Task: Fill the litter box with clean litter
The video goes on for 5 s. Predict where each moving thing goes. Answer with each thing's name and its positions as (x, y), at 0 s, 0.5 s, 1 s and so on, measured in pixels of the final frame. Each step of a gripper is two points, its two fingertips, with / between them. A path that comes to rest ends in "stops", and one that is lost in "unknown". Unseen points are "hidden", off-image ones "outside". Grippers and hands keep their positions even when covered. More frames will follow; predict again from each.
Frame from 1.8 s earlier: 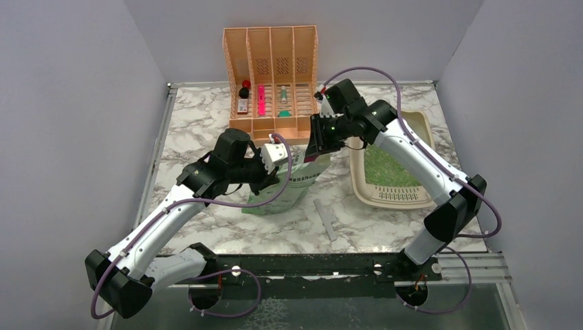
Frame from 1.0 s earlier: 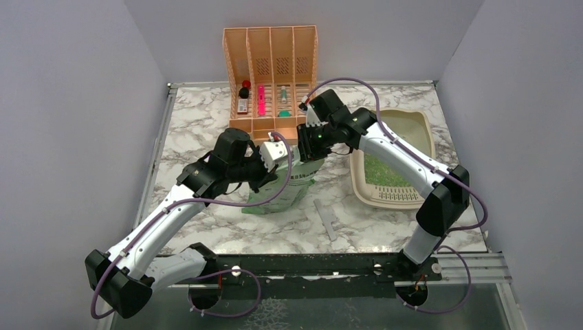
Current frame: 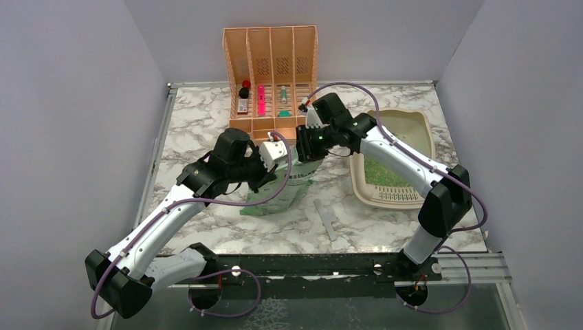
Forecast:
green litter bag: (282, 184) (291, 182) (301, 181) (302, 181) (302, 181) (301, 180) (301, 180) (300, 181) (301, 183) (303, 185) (306, 184)
magenta plastic scoop: hidden hidden hidden (322, 164) (326, 161) (330, 160) (333, 159) (338, 161) (347, 164) (352, 167) (356, 162)
robot's left gripper: (277, 177)/(277, 177) (282, 179)/(282, 179) (298, 165)/(298, 165) (295, 168)/(295, 168) (292, 167)/(292, 167) (290, 166)/(291, 167) (290, 166)/(290, 167) (289, 167)/(289, 168) (290, 173)/(290, 173) (293, 176)/(293, 177) (295, 173)/(295, 173)
robot's right gripper: (291, 166)/(296, 165) (296, 168)/(299, 170) (327, 157)/(328, 160) (336, 158)/(336, 162) (337, 156)/(338, 160) (342, 154)/(343, 158) (348, 153)/(348, 157) (352, 153)/(352, 158) (366, 157)/(365, 161) (371, 160)/(370, 165) (375, 152)/(374, 157)

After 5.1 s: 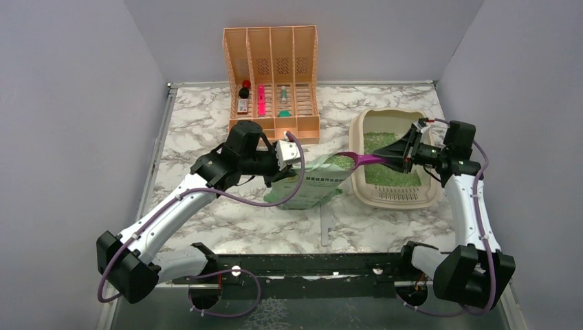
magenta plastic scoop: (356, 160) (349, 156) (342, 155) (343, 157) (349, 158) (352, 155) (356, 161) (356, 165) (357, 164) (359, 162) (363, 158)
portion of green litter pellets: (340, 162) (332, 158) (327, 157) (328, 158) (332, 159) (335, 158) (338, 162) (340, 165) (341, 164) (342, 162) (346, 157)
robot's left gripper: (295, 172)/(295, 173) (286, 168)/(286, 168) (285, 163)/(287, 171) (289, 170)/(291, 174) (289, 176)/(290, 177) stops
robot's right gripper: (375, 152)/(375, 156) (363, 147)/(364, 151) (356, 147)/(356, 151) (356, 149)/(357, 154) (364, 149)/(364, 153) (369, 146)/(370, 150) (377, 152)/(376, 157) (380, 158)/(379, 162) (382, 158)/(380, 162) (384, 156)/(383, 160) (388, 152)/(387, 156)

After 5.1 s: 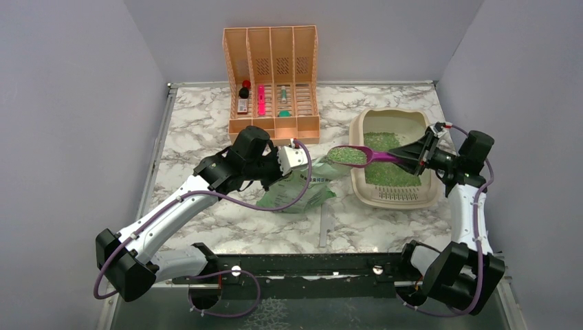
magenta plastic scoop: (363, 157) (376, 148) (390, 139) (397, 135) (401, 140) (411, 146) (420, 152) (427, 156) (427, 154) (430, 150) (434, 145)
portion of green litter pellets: (346, 156) (358, 146) (373, 134) (381, 128) (388, 131) (402, 135) (412, 141) (420, 145) (419, 144) (421, 141) (426, 136)
robot's right gripper: (389, 151)/(388, 155) (400, 146)/(398, 150) (413, 139)/(411, 144) (418, 136)/(416, 140) (417, 149)/(414, 153) (427, 158)/(424, 163) (437, 163)/(434, 168) (441, 160)/(439, 166) (443, 157)/(440, 163) (446, 153)/(444, 159) (454, 146)/(453, 152)

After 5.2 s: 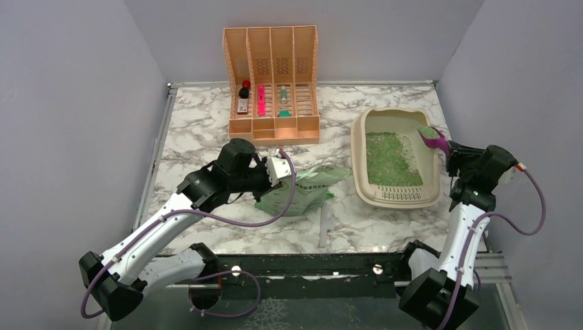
magenta plastic scoop: (436, 142) (430, 144) (428, 144) (427, 145) (430, 154) (429, 169) (427, 173) (419, 170) (410, 169) (400, 165) (398, 144)
portion of green litter pellets: (428, 133) (421, 136) (419, 137) (418, 139) (422, 147) (421, 161) (418, 167) (413, 164) (407, 161) (401, 158) (401, 158)
robot's right gripper: (451, 143)/(449, 150) (441, 144)/(441, 151) (436, 146)/(436, 152) (438, 143)/(438, 149) (443, 156)/(442, 162) (441, 174)/(441, 180) (439, 177)/(439, 184) (441, 173)/(441, 179) (425, 175)/(426, 182) (411, 163)/(413, 168) (412, 138)/(415, 143)

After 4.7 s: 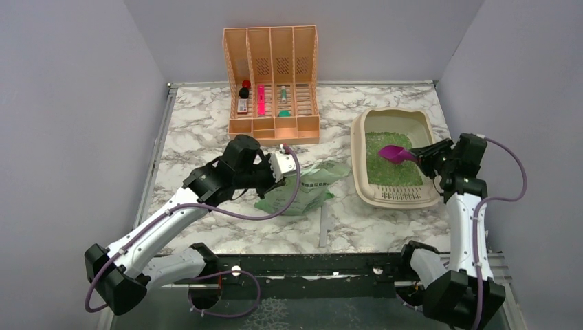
magenta plastic scoop: (399, 155) (397, 137) (400, 139) (382, 137) (365, 137) (357, 148) (358, 154) (342, 161) (328, 162) (324, 161) (322, 162)
robot's right gripper: (412, 151)/(414, 157) (408, 131)/(412, 135) (410, 131)/(415, 134) (401, 122)/(405, 123) (389, 129)/(392, 131) (380, 138)/(383, 139) (379, 144)/(382, 146) (361, 150)/(365, 151) (321, 162)/(327, 162) (327, 154)/(334, 154) (313, 163)/(319, 162)

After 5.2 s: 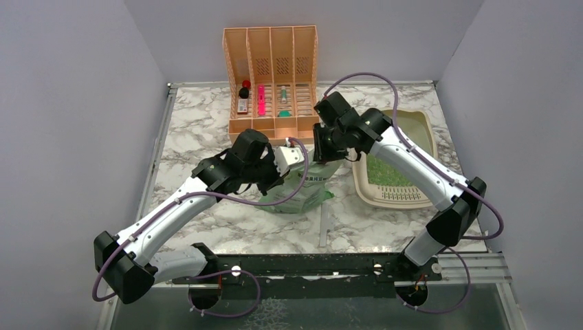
green litter bag: (299, 184) (298, 184) (294, 187) (291, 189) (291, 189) (291, 190) stops
magenta plastic scoop: (321, 163) hidden hidden hidden hidden (328, 168) (334, 168) stops
robot's right gripper: (317, 160)/(324, 159) (312, 167)/(319, 166) (304, 173)/(310, 173) (309, 174)/(313, 175) (325, 164)/(327, 167) (343, 160)/(343, 163) (349, 160)/(349, 164) stops

